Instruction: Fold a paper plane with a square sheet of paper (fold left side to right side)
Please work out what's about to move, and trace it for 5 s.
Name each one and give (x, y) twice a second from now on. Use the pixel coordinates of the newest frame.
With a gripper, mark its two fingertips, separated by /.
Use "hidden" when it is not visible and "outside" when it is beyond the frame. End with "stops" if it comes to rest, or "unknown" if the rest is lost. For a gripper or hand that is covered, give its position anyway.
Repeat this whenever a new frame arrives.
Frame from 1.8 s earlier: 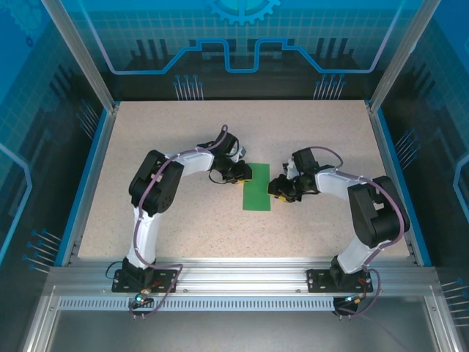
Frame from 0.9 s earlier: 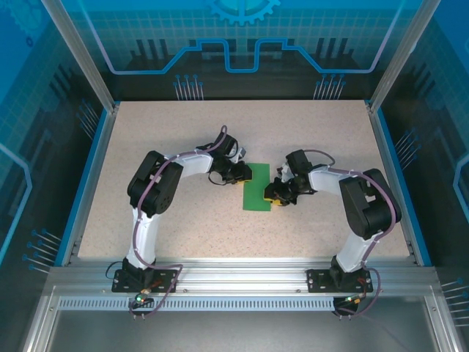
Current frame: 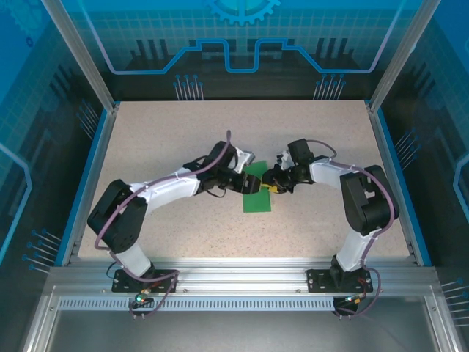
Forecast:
robot's left gripper: (249, 183)/(260, 187) (263, 202)/(274, 214) (261, 199)/(272, 212) (261, 200)/(264, 202) (259, 199)/(260, 199) (256, 196)/(256, 196) (253, 194)/(253, 194) (248, 193)/(248, 193) stops
robot's right gripper: (261, 184)/(266, 188) (260, 181)/(265, 185) (260, 181)/(265, 185) (260, 182)/(265, 186) (262, 180)/(267, 184) (274, 181)/(276, 182) (266, 205)/(266, 205) stops

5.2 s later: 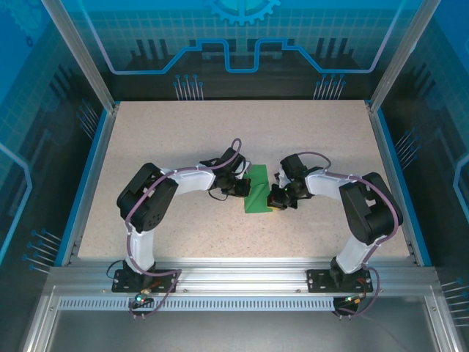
robot's left gripper: (247, 193)/(247, 193) (247, 193)/(247, 193) (247, 193)/(247, 193) (248, 193)/(248, 193) (248, 193)/(248, 193) (248, 193)/(248, 193) (247, 193)/(248, 193) (250, 191)/(252, 191) (255, 204)/(257, 204) (253, 207)/(255, 207) (250, 211)/(252, 211)
robot's right gripper: (269, 206)/(269, 206) (269, 206)/(269, 206) (260, 190)/(260, 190) (254, 186)/(254, 186) (254, 189)/(254, 189) (258, 192)/(258, 192) stops

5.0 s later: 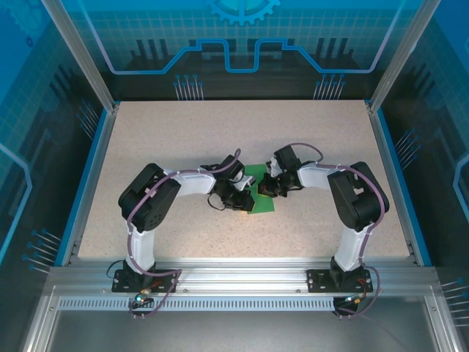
robot's right gripper: (259, 193)/(259, 193) (259, 194)/(259, 194) (259, 194)/(259, 194) (261, 194)/(261, 194) (260, 194)/(260, 194) (256, 199)/(256, 199) (257, 202)/(257, 202) (260, 201)/(260, 201) (264, 198)/(264, 198) (270, 192)/(270, 192) (276, 186)/(276, 186)

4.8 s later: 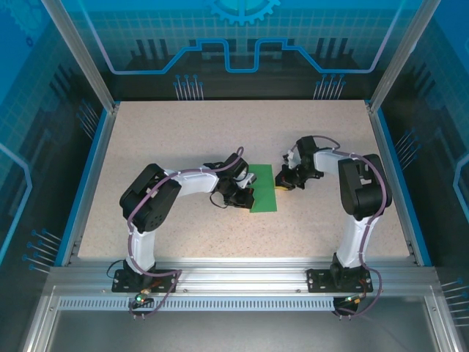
robot's left gripper: (250, 208)/(251, 208) (251, 208)/(251, 208) (250, 208)/(250, 208) (258, 204)/(258, 204) (260, 205)/(260, 205) (256, 207)/(256, 207) (247, 211)/(247, 211) (240, 205)/(243, 205) (248, 189)/(256, 189) (252, 188)/(253, 188) (250, 186)/(251, 186)
robot's right gripper: (276, 187)/(276, 187) (277, 180)/(277, 180) (264, 192)/(264, 192) (264, 192)/(264, 192) (265, 193)/(265, 193) (265, 193)/(265, 193) (266, 194)/(266, 194) (265, 185)/(268, 186) (269, 183)/(281, 187) (266, 186)/(282, 193) (261, 188)/(271, 194)

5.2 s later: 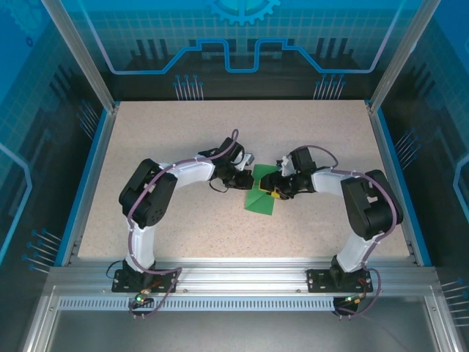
green folded paper: (262, 190) (262, 188) (269, 170) (272, 141) (264, 132) (257, 135) (250, 141) (241, 151) (228, 153) (226, 158) (230, 172)
robot's left gripper: (250, 187)/(251, 187) (239, 182)/(249, 181) (217, 164)/(231, 157) (226, 150)/(234, 146) (241, 148)/(246, 147) (247, 148)/(249, 148) (247, 149)/(247, 149) (242, 158)/(242, 158) (227, 165)/(227, 165) (224, 165)/(224, 166) (225, 183)/(225, 183)
robot's right gripper: (259, 188)/(267, 193) (261, 189)/(262, 189) (269, 169)/(269, 169) (276, 142)/(276, 142) (261, 140)/(261, 140) (255, 143)/(255, 143) (255, 146)/(256, 145) (277, 146)/(284, 146) (313, 163)/(334, 174) (319, 171)/(341, 182) (318, 171)/(340, 182)

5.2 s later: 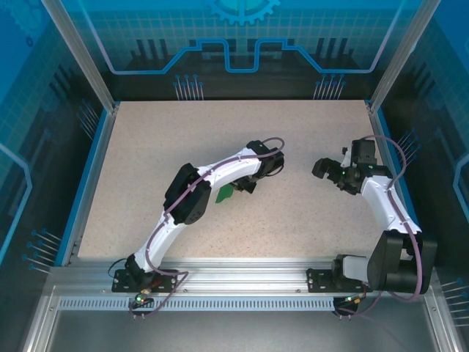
green folded paper: (232, 178) (240, 183) (245, 185) (245, 185) (245, 185) (245, 185) (245, 185) (245, 185) (247, 184) stops
robot's left gripper: (230, 184)/(232, 185) (243, 191)/(252, 195) (253, 181)/(270, 178) (243, 168)/(261, 163) (225, 167)/(241, 158) (221, 175)/(237, 165) (223, 187)/(239, 177) (228, 191)/(244, 182) (234, 191)/(243, 186) (239, 189)/(240, 188) (240, 188)/(241, 187)
robot's right gripper: (317, 171)/(339, 183) (316, 175)/(338, 187) (315, 176)/(337, 188) (314, 176)/(335, 187) (294, 176)/(311, 183) (259, 165)/(267, 168) (253, 165)/(259, 167) (253, 166)/(259, 168) (253, 166)/(258, 168) (256, 165)/(268, 167) (253, 184)/(269, 178)

